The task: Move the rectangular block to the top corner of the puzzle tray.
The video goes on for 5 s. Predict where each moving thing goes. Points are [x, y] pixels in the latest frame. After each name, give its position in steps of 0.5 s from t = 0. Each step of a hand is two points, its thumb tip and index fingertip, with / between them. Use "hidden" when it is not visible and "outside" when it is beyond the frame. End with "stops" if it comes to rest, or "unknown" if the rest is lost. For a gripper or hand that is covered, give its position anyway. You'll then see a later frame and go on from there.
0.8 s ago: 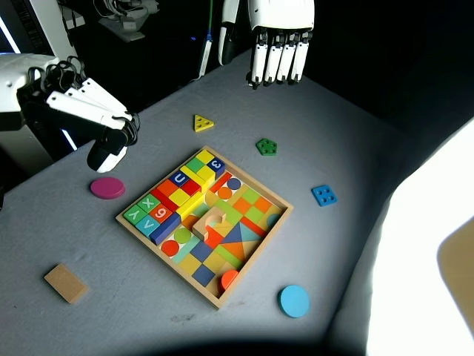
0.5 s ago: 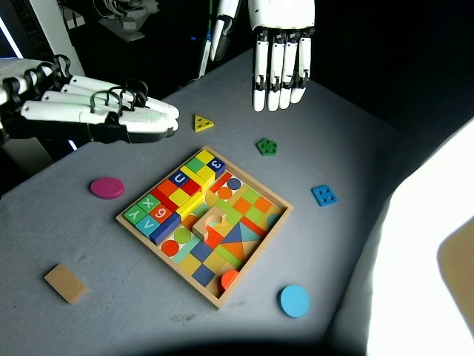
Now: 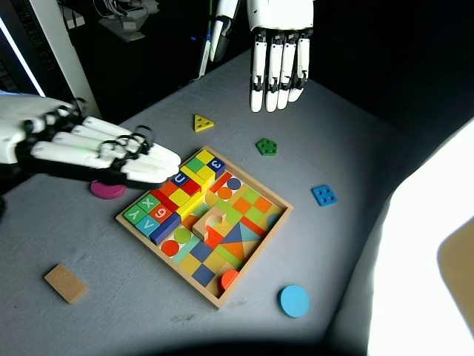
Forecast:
wooden rectangular arch block: [209, 223] [209, 223] [209, 223] [209, 223] hidden hidden hidden [210, 251] [212, 262] [219, 273] [224, 277]
left white robot hand: [152, 174]/[179, 159] [170, 166]/[205, 173] [187, 157]/[231, 188] [201, 155]/[251, 205] [199, 166]/[247, 217] [196, 176]/[242, 227] [195, 186]/[241, 239] [195, 199]/[241, 254] [197, 215]/[242, 275] [206, 228]/[250, 293] [212, 233]/[257, 300]

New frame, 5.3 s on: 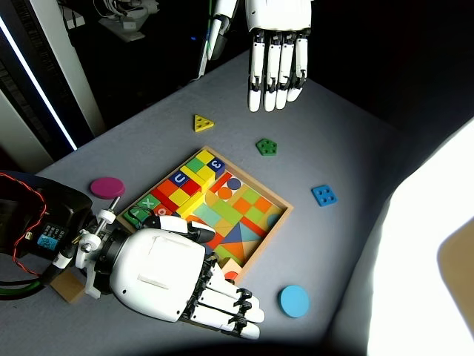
left white robot hand: [214, 234]/[258, 303] [208, 231]/[253, 297] [206, 231]/[251, 296] [207, 230]/[253, 295] [205, 225]/[251, 289] [203, 219]/[250, 282] [201, 218]/[248, 280] [201, 222]/[247, 284] [205, 224]/[252, 289] [195, 225]/[241, 295] [152, 215]/[186, 300]

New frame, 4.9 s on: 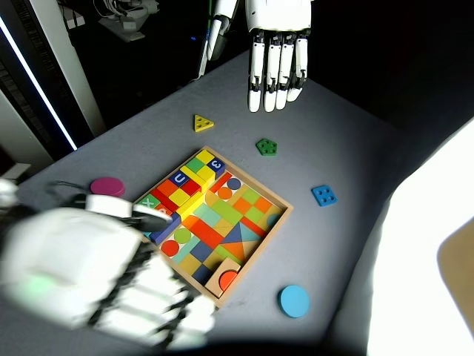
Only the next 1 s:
left white robot hand: [170, 221]/[213, 305] [76, 189]/[80, 281] [70, 171]/[56, 245]
right white robot hand: [210, 59]/[253, 111] [211, 59]/[255, 110] [216, 62]/[248, 88]

